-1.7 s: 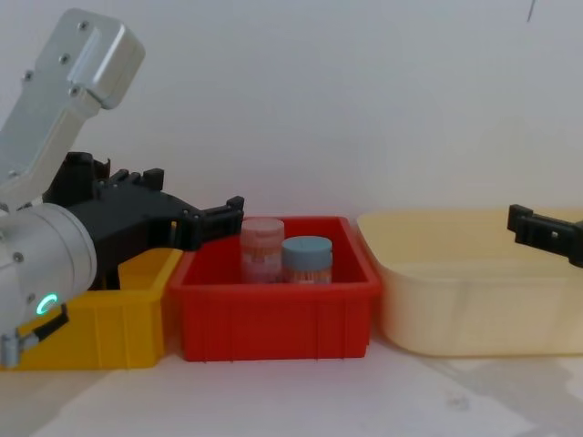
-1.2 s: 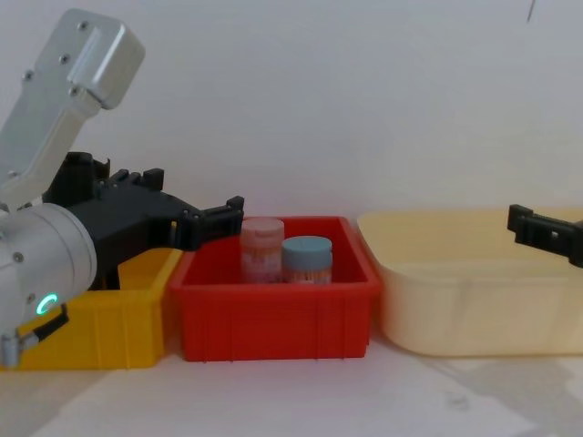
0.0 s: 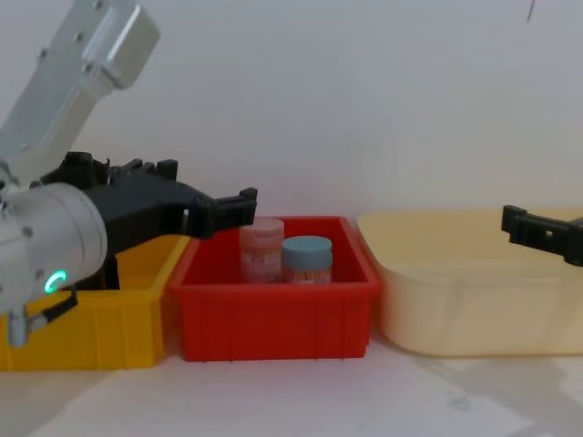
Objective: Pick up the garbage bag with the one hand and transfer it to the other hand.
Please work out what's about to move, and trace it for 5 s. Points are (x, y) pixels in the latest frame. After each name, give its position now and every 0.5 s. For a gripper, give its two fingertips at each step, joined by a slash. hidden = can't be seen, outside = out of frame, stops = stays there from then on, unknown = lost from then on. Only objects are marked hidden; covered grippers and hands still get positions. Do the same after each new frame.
black garbage bag roll: (77, 245) (77, 245) (77, 245) (77, 245) (77, 245) (79, 244) (81, 243) (84, 243) (87, 243) stops
left gripper: (252, 207)/(172, 172) (188, 186)/(95, 157) (110, 169)/(25, 155) (66, 168)/(1, 167) (72, 175)/(8, 173) (96, 182)/(28, 179) (120, 189)/(48, 185) (132, 194)/(71, 189) (127, 197)/(98, 191) stops
right gripper: (506, 220)/(577, 229) (414, 192)/(482, 192) (334, 169)/(396, 161) (291, 170)/(344, 157) (278, 181)/(325, 167) (289, 189)/(335, 175) (300, 196)/(344, 184) (305, 204)/(349, 191) (302, 210)/(346, 198) (279, 216)/(321, 203) (256, 222)/(295, 208)

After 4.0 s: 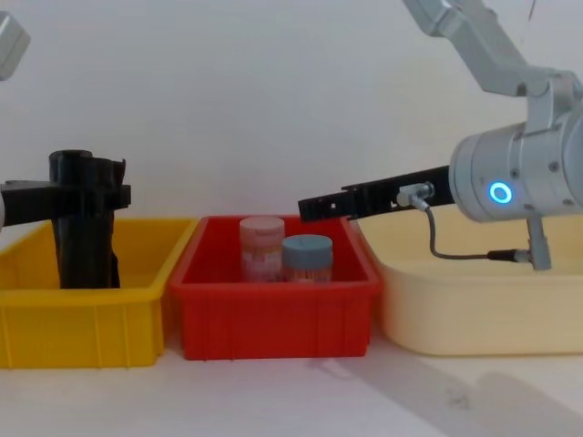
black garbage bag roll: (87, 243) (88, 243) (89, 243) (89, 243) (89, 243) (89, 243) (89, 243) (89, 243) (89, 243) (89, 243) (97, 189)
blue-lidded toothpick jar: (307, 276) (307, 276) (307, 276) (307, 276) (307, 276) (305, 276) (302, 275) (300, 275) (300, 275) (300, 275) (300, 222)
right gripper: (302, 210)/(346, 198) (279, 216)/(321, 203) (256, 222)/(295, 208) (246, 229)/(286, 215) (256, 238)/(301, 223) (262, 246)/(304, 232) (264, 252)/(299, 240) (265, 255)/(296, 244) (265, 255)/(296, 244) (265, 255)/(296, 244) (268, 196)/(300, 187)

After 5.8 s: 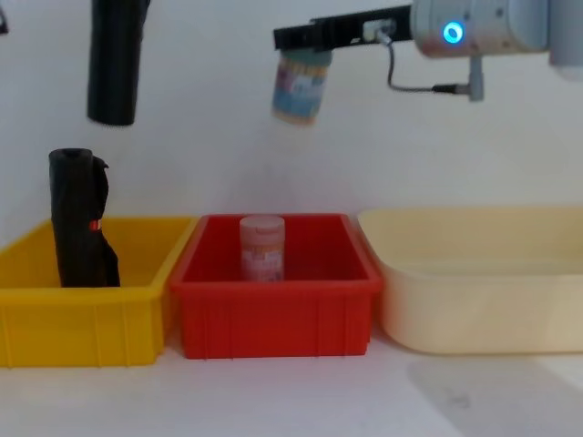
black garbage bag roll: (118, 44) (183, 15) (256, 11) (289, 9) (293, 7) stops
blue-lidded toothpick jar: (302, 81) (399, 65) (516, 92) (569, 144) (543, 265) (475, 260) stops
right gripper: (276, 39)/(311, 34) (374, 28)/(409, 22) (493, 59)/(527, 53) (551, 87)/(581, 80) (530, 89)/(581, 77) (519, 90)/(578, 77) stops

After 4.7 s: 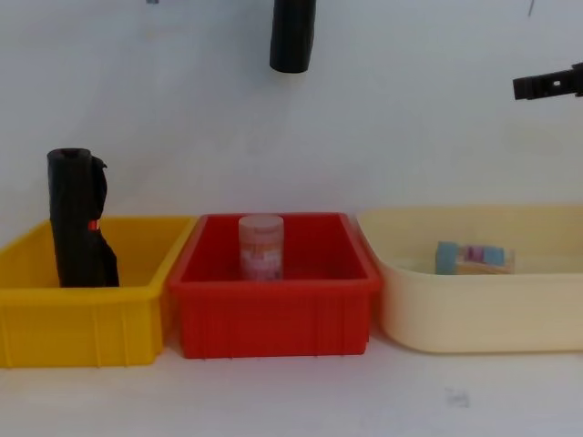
right gripper: (516, 89)/(576, 76) (516, 89)/(576, 76) (516, 89)/(576, 76) (516, 89)/(576, 76) (516, 89)/(576, 76) (505, 85)/(564, 72) (455, 70)/(509, 55) (376, 55)/(424, 40) (290, 34)/(338, 23) (271, 19)/(316, 11) (268, 6)/(310, 2)

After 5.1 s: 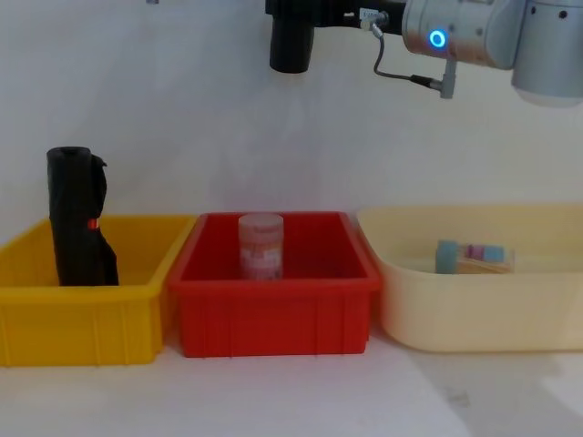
black garbage bag roll: (294, 7) (294, 7) (289, 7) (285, 7) (284, 6) (282, 5) (332, 13) (442, 39) hidden hidden hidden
right gripper: (268, 4)/(309, 0) (258, 1)/(298, 0) (261, 0)/(292, 0) (264, 0)/(287, 0) (264, 0)/(285, 0) (263, 0)/(284, 0) (306, 0)/(329, 0) (414, 34)/(440, 28) (438, 25)/(473, 19) (462, 17)/(507, 11) (486, 9)/(540, 2)

